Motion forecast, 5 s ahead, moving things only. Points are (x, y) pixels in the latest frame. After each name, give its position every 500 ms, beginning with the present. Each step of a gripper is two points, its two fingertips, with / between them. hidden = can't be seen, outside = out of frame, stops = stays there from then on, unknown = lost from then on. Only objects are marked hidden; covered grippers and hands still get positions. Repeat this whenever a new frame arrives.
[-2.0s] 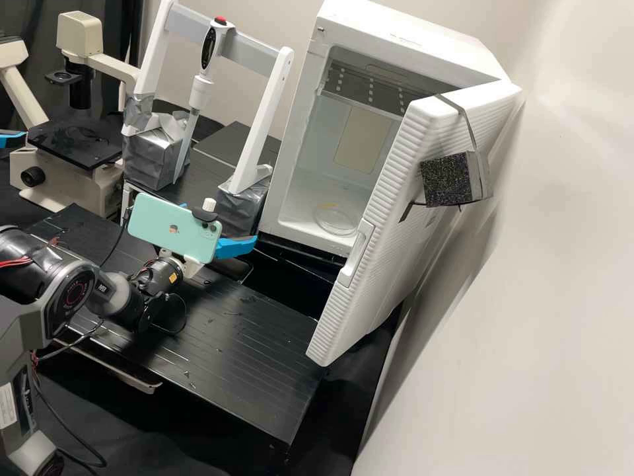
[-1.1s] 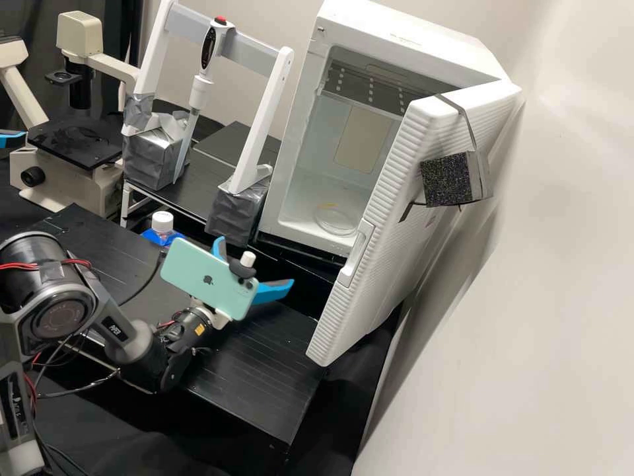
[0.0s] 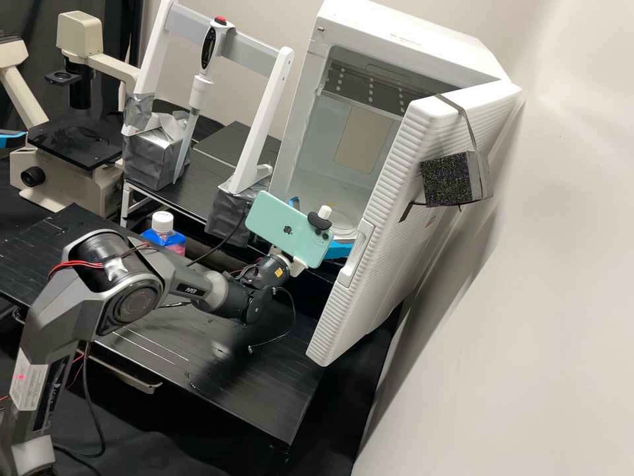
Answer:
robot's right gripper: (361, 245)/(299, 201) (373, 249)/(313, 206) (372, 250)/(312, 209) (373, 254)/(315, 212) (366, 249)/(306, 207) (369, 247)/(308, 209) (364, 230)/(300, 200) (364, 229)/(299, 200) (369, 233)/(304, 203) (358, 226)/(321, 208) (358, 226)/(320, 208)

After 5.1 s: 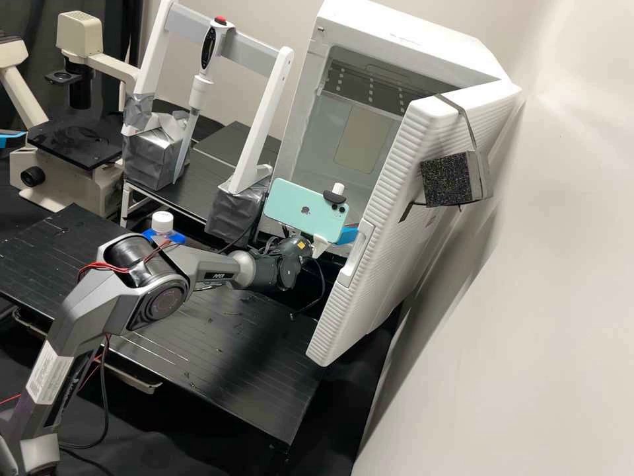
clear petri dish: (336, 218) (335, 218) (332, 216) (335, 213) (295, 226) (197, 189) (101, 153) (47, 115) (48, 118) (56, 121) (62, 125)
robot's right gripper: (358, 226)/(320, 208) (357, 224)/(319, 206) (354, 220)/(316, 202) (364, 215)/(324, 195) (337, 250)/(296, 224) (225, 196)/(172, 183) (136, 150)/(77, 151) (83, 109)/(27, 117) (81, 107)/(29, 112) (78, 118)/(29, 122) (90, 127)/(43, 130)

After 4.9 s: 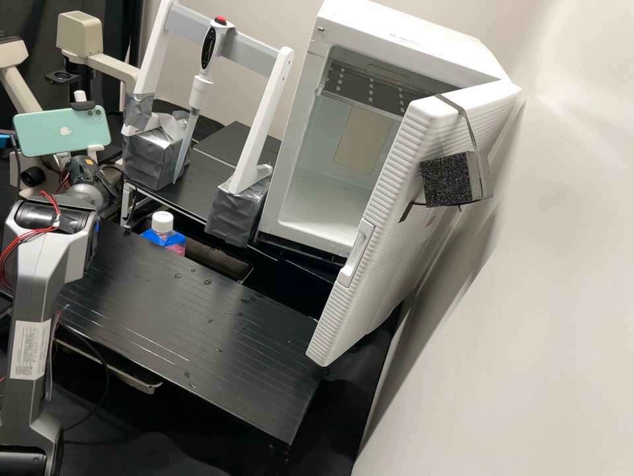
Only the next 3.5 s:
clear petri dish: (61, 125) (68, 126) (71, 127) hidden hidden hidden hidden (77, 131)
robot's right gripper: (88, 125)/(41, 128) (99, 129)/(53, 130) (95, 124)/(50, 126) (119, 123)/(42, 126) (119, 123)/(42, 126) (112, 124)/(31, 129) (113, 116)/(24, 121) (152, 147)/(53, 142)

